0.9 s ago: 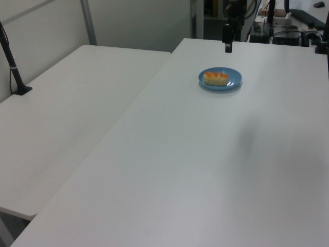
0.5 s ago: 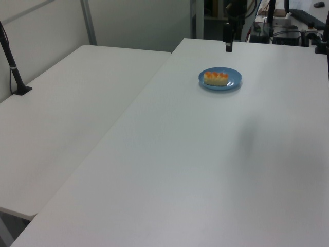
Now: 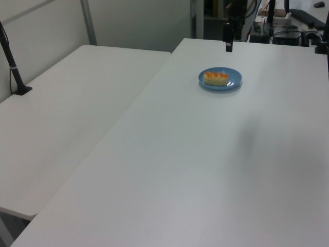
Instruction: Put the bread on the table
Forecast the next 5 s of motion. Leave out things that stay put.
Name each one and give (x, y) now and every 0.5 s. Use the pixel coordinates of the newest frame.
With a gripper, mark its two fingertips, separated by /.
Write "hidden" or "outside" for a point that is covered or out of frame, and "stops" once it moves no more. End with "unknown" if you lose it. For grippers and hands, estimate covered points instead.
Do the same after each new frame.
bread: (216, 79) (216, 79) (216, 79) (216, 79) (216, 79) (215, 75) (205, 75) (195, 99) (192, 112) stops
gripper: (237, 40)/(229, 52) (236, 39)/(229, 49) (229, 48)/(222, 58) (225, 67)/(218, 77) (224, 72)/(217, 82) (221, 77)/(218, 81) (214, 68)/(211, 72) (198, 100)/(194, 106) (198, 109)/(194, 118) (204, 81)/(197, 94) (232, 44)/(224, 56)

